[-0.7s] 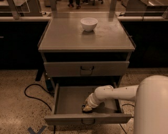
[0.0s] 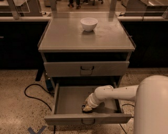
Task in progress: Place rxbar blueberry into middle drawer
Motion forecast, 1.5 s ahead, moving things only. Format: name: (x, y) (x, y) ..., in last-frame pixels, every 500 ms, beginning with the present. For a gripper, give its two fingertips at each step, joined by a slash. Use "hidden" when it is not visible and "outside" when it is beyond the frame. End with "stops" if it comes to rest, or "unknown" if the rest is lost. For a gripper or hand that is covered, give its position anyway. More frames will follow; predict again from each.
robot gripper: (84, 110)/(84, 105) (84, 111)/(84, 103) (84, 113)/(86, 99) (84, 115)/(87, 97)

